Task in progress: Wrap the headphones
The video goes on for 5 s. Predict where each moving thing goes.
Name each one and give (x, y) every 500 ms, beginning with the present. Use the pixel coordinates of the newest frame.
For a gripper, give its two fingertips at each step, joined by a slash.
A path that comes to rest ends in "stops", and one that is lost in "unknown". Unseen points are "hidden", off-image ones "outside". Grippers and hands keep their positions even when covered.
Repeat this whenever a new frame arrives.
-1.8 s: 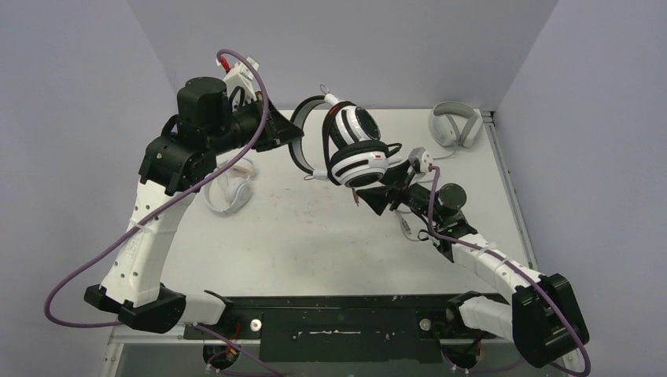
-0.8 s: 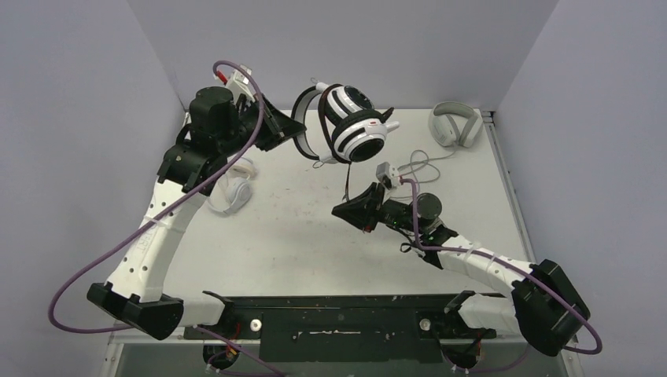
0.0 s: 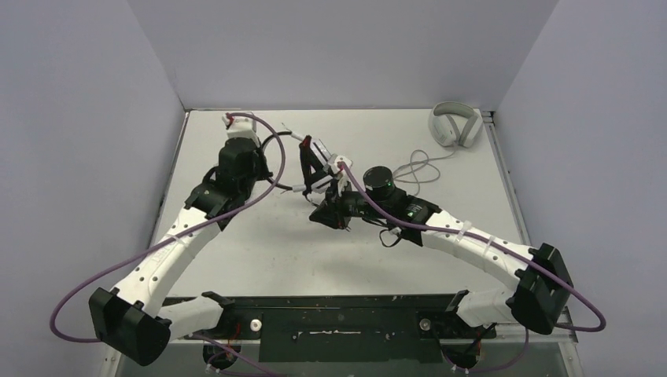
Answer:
black-and-white headphones: (305, 165) (316, 193) (318, 215) (323, 223) (323, 222) (324, 222) (324, 221) (324, 197) (328, 180) (328, 174) (328, 175)
robot's left gripper: (262, 158)/(264, 158) (277, 180)/(279, 180) (283, 195)/(285, 196) (290, 201)/(292, 202) (292, 202)/(294, 202) (290, 203)/(293, 204) (291, 203)/(293, 203) (287, 183)/(289, 183) (293, 178)/(295, 178) (295, 174)/(297, 173) (295, 174)/(297, 173)
robot's right gripper: (309, 218)/(310, 216) (316, 217)/(317, 216) (326, 216)/(328, 215) (331, 216)/(334, 213) (352, 225)/(366, 211) (362, 231)/(376, 229) (365, 223)/(379, 229) (375, 217)/(394, 216) (364, 224)/(386, 214) (352, 215)/(371, 200) (350, 199)/(352, 197)

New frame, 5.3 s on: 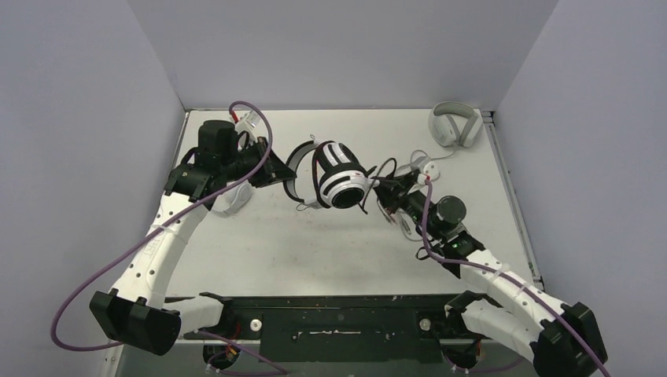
black-and-white headphones: (328, 175) (321, 165) (303, 134) (280, 149) (278, 173) (302, 207) (319, 220) (326, 193) (319, 165) (310, 159) (309, 163)
robot's left gripper: (294, 175)/(296, 174) (287, 173)/(289, 172) (273, 151)/(274, 149) (242, 165)/(243, 163) (232, 176)/(234, 175) (269, 194)/(271, 195) (290, 201)/(292, 202) (294, 178)/(296, 178) (282, 176)/(283, 174) (279, 170)/(280, 169) (271, 172)/(272, 170)
robot's right gripper: (369, 179)/(371, 178) (360, 176)/(362, 173) (337, 206)/(338, 203) (326, 230)/(327, 226) (333, 218)/(334, 214) (359, 160)/(361, 157) (380, 153)/(382, 152) (364, 189)/(365, 189) (328, 211)/(329, 210) (315, 217)/(317, 215) (304, 210)/(306, 207)

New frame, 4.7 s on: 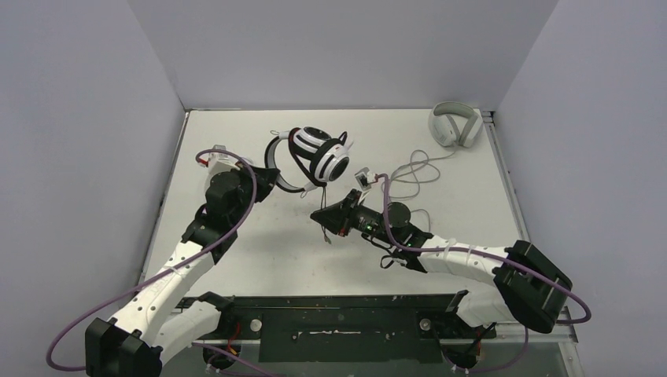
black-and-white headphones: (308, 159) (310, 166) (309, 181) (322, 204) (330, 213) (335, 221) (339, 227) stops
robot's left gripper: (276, 171)/(277, 169) (273, 174)/(275, 172) (277, 190)/(279, 190) (288, 210)/(290, 210) (296, 219)/(298, 218) (301, 221)/(303, 221) stops
robot's right gripper: (311, 215)/(312, 213) (298, 204)/(301, 202) (300, 205)/(303, 205) (314, 213)/(318, 214) (316, 215)/(322, 217) (314, 211)/(322, 213) (311, 206)/(319, 207) (319, 211)/(333, 201) (322, 254)/(333, 223) (317, 264)/(324, 232) (312, 257)/(317, 235)

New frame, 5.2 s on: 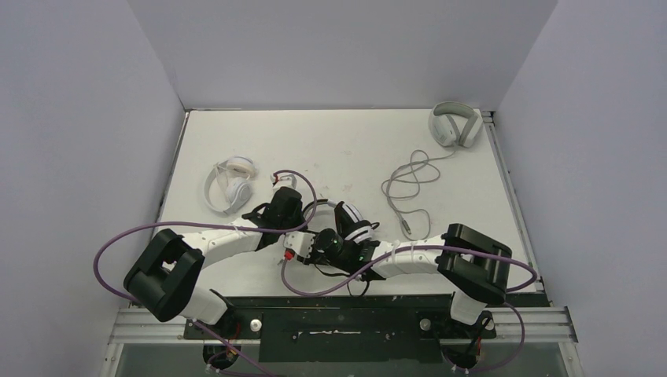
black-and-white headphones: (339, 227) (340, 225) (343, 221) (344, 218) (341, 216) (339, 212) (340, 210) (341, 209) (337, 207) (332, 205) (331, 209)
robot's left gripper: (303, 223)/(305, 223) (304, 223)/(306, 223) (313, 218)/(315, 218) (315, 217)/(316, 217) (307, 217)/(309, 216) (307, 216)/(309, 215) (310, 214)/(312, 214) (311, 216)/(313, 215) (305, 212)/(307, 212) stops
robot's right gripper: (309, 248)/(311, 240) (313, 241)/(314, 239) (323, 235)/(324, 233) (325, 233)/(326, 231) (322, 226)/(324, 225) (332, 217)/(333, 216) (338, 214)/(340, 213) (332, 220)/(333, 219) (330, 221)/(331, 219) (329, 224)/(330, 223) (330, 205)/(331, 205)

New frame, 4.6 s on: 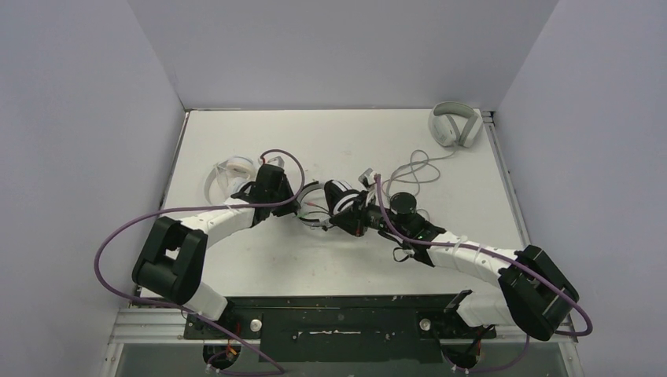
black-and-white headphones: (330, 204) (331, 210) (326, 211) (321, 209) (316, 208) (317, 206) (322, 206) (325, 207) (328, 208) (325, 207) (306, 195)
robot's left gripper: (297, 207)/(299, 206) (296, 210)/(298, 210) (290, 209)/(292, 208) (285, 209)/(287, 208) (280, 212)/(282, 211) (284, 206)/(286, 205) (294, 206)/(296, 205) (295, 207)/(297, 206) (296, 207)/(298, 206) (293, 208)/(295, 207) (279, 202)/(281, 201)
robot's right gripper: (330, 218)/(331, 217) (326, 207)/(328, 206) (314, 213)/(316, 212) (321, 209)/(323, 208) (323, 205)/(325, 205) (322, 204)/(324, 203) (317, 213)/(319, 212) (308, 217)/(311, 216) (305, 213)/(312, 209) (302, 202)/(318, 191) (309, 190)/(329, 177)

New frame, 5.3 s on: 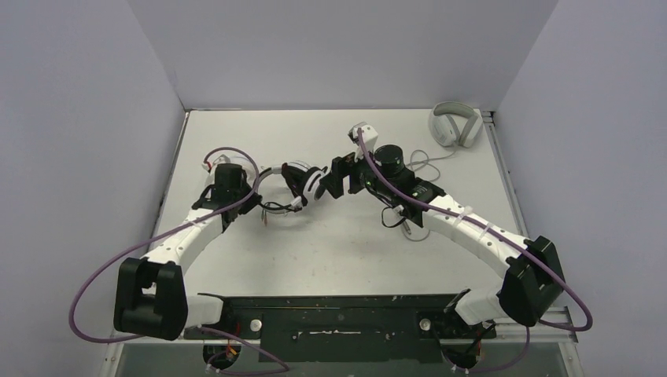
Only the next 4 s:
black-and-white headphones: (293, 186) (286, 178) (287, 162) stops
robot's left gripper: (258, 199)/(260, 198) (257, 187)/(258, 185) (251, 160)/(260, 153) (258, 155)/(284, 142) (266, 199)/(293, 197) (252, 207)/(280, 202) (231, 216)/(262, 210) (211, 213)/(242, 205) (211, 204)/(241, 198)
robot's right gripper: (321, 180)/(343, 168) (339, 182)/(361, 170) (362, 182)/(388, 175) (383, 184)/(415, 181) (399, 191)/(433, 190) (400, 200)/(432, 198) (403, 192)/(436, 188) (432, 191)/(464, 194) (436, 194)/(467, 198)

